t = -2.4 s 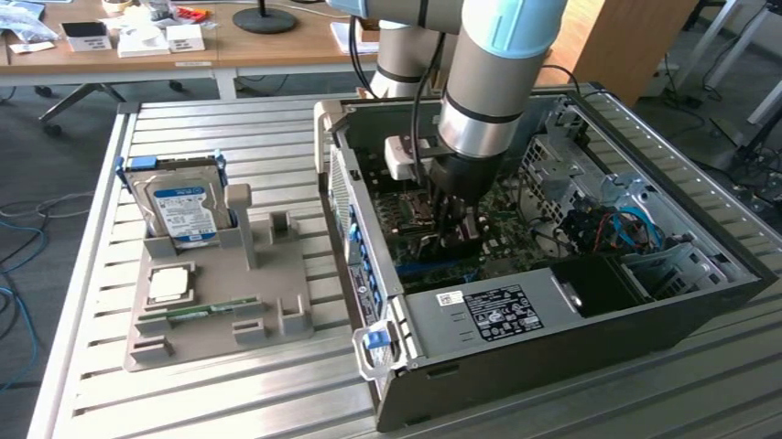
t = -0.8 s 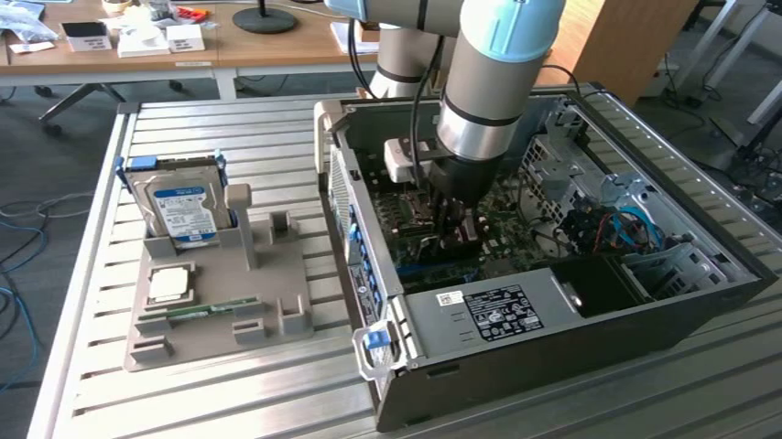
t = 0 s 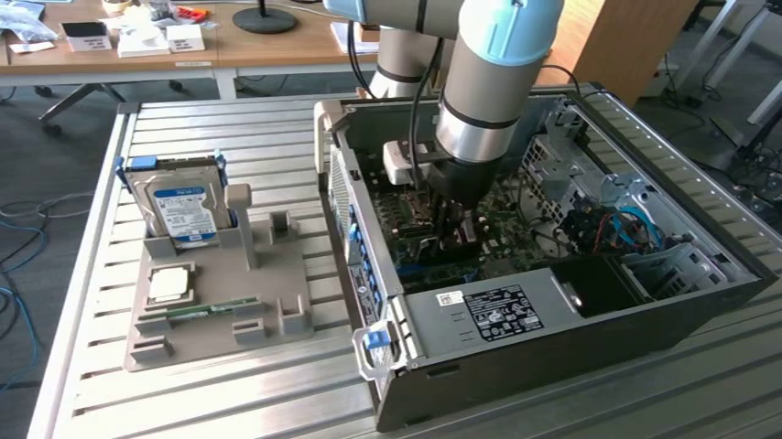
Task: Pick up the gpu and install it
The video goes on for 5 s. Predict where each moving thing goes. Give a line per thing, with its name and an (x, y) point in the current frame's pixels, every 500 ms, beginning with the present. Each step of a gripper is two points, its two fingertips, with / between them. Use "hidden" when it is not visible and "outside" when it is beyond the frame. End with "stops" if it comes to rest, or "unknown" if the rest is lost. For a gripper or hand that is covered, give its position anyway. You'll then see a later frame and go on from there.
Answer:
gripper: (438, 245)/(442, 255) (438, 245)/(442, 255) (438, 245)/(442, 255) (436, 239)/(444, 260) (436, 235)/(446, 260) (438, 226)/(448, 250) (441, 215)/(451, 240) (443, 205)/(454, 230) (445, 199)/(456, 224) stops

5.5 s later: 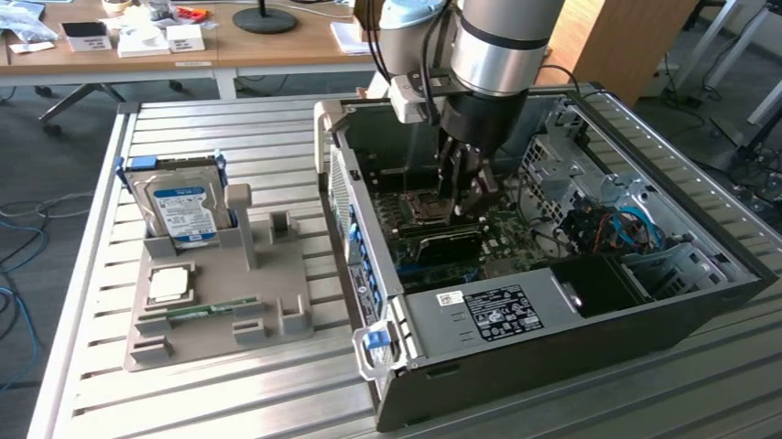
gripper: (445, 198)/(456, 223) (447, 204)/(454, 219) (450, 211)/(451, 212) (450, 211)/(450, 212) (450, 213)/(450, 213) (449, 218)/(449, 218) (448, 218)/(448, 219) (447, 218)/(447, 218) (445, 222)/(446, 222) stops

